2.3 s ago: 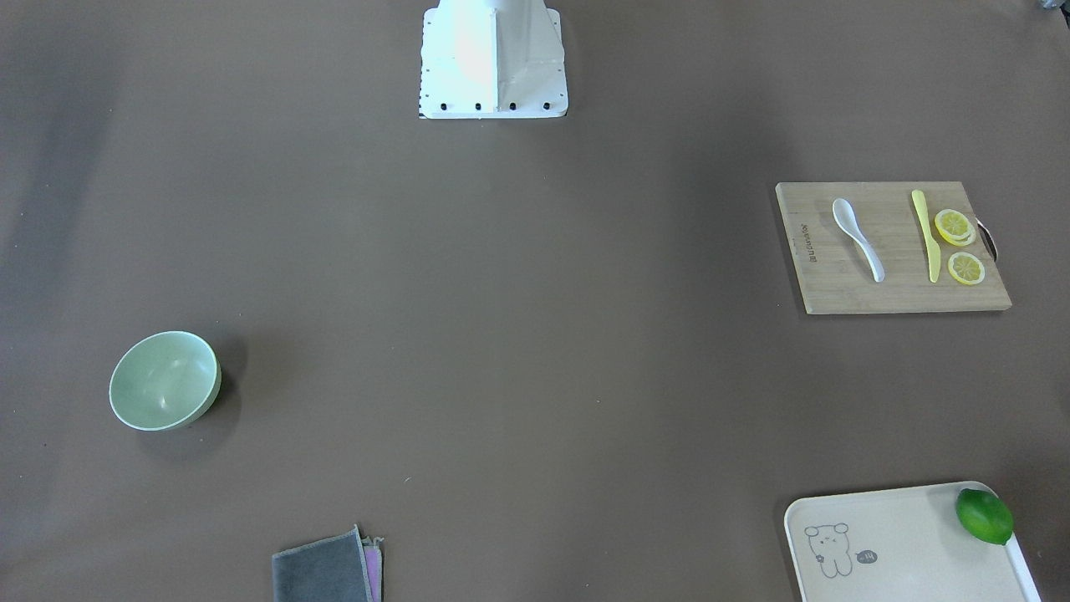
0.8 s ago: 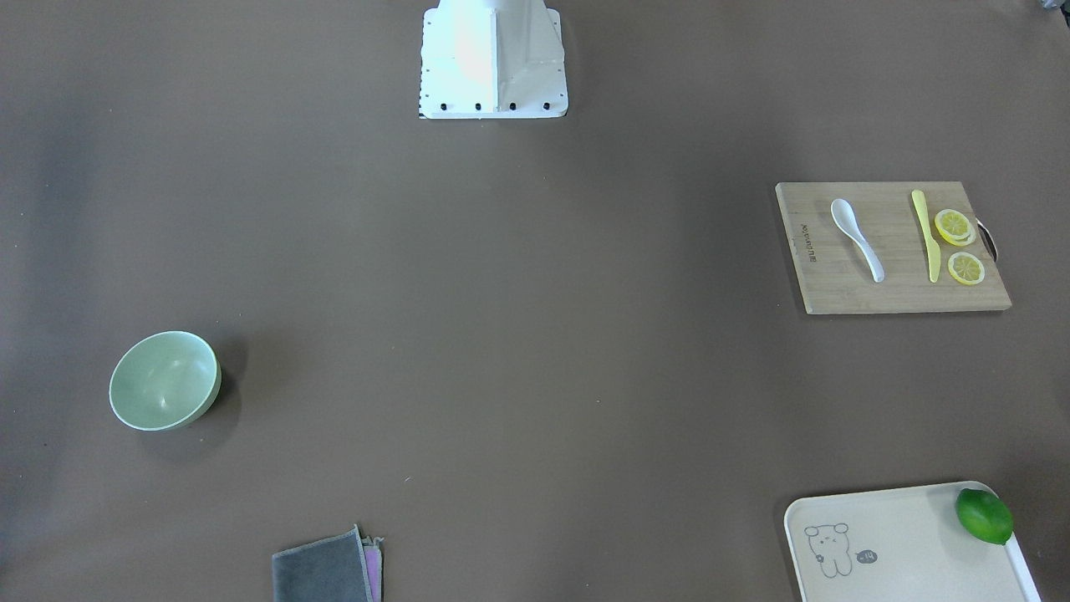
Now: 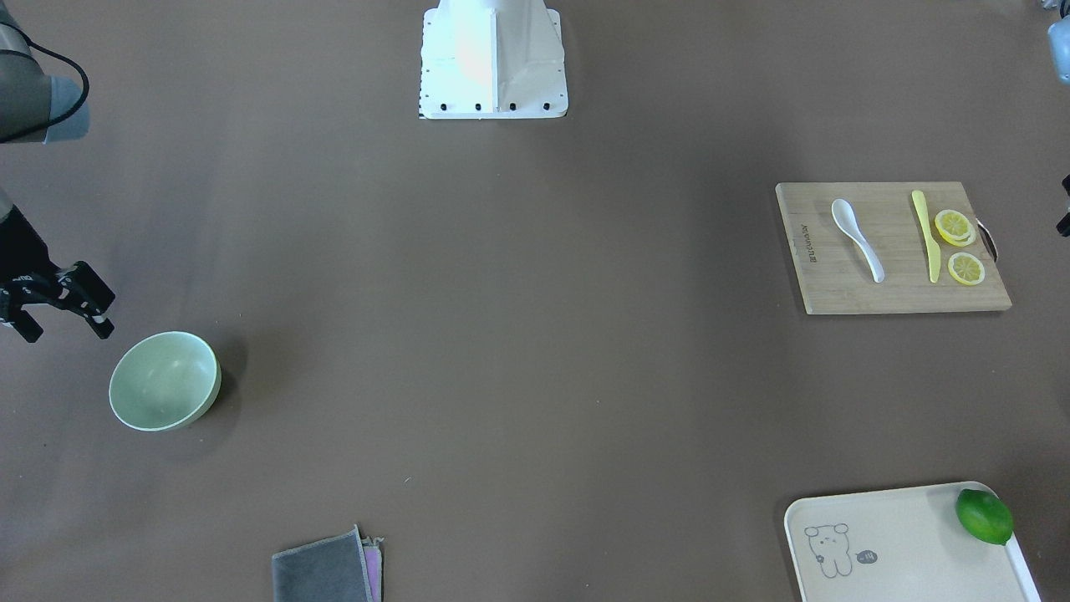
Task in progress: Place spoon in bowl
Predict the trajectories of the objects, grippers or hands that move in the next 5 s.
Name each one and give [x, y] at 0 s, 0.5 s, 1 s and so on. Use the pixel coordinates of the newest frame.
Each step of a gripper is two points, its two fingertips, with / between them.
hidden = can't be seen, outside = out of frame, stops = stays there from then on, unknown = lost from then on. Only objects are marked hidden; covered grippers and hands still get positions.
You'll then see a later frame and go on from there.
pale green bowl: [164, 381] [184, 380] [205, 378] [320, 343] [457, 299] [506, 283] [499, 284] stops
robot's left gripper: outside/[1061, 236] outside/[1058, 236] outside/[1055, 236] outside/[1047, 237] outside/[1033, 238] [1047, 268]/[976, 244] [934, 268]/[879, 260] [916, 250]/[868, 255] [897, 252]/[858, 261] [886, 258]/[855, 266] [863, 266]/[853, 268]
robot's right gripper: [107, 337]/[40, 341] [158, 370]/[101, 373] [172, 382]/[154, 382] [303, 367]/[300, 367] [453, 297]/[450, 296] [481, 287]/[456, 284] [387, 326]/[317, 329] [111, 325]/[31, 341] outside outside outside

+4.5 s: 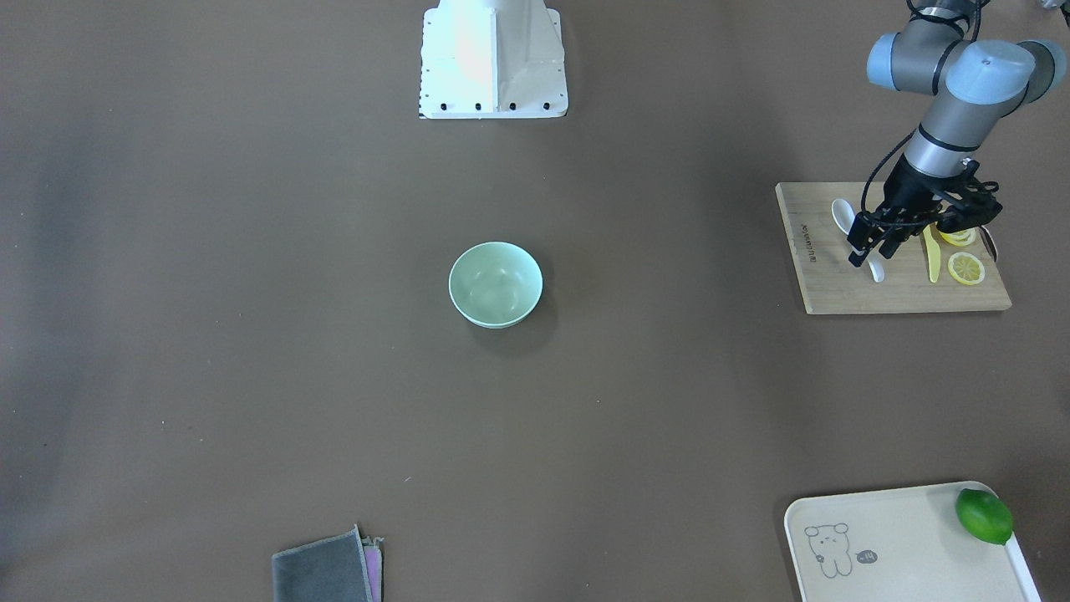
white spoon: [856, 237] [842, 241] [728, 266] [606, 272] [528, 283] [508, 306] stops
robot's left gripper: [886, 258]/[855, 266] [861, 267]/[852, 269] [755, 300]/[746, 302] [597, 305]/[587, 307] [537, 294]/[517, 298] [600, 266]/[547, 270] [728, 259]/[670, 259] [936, 257]/[865, 250] outside outside outside

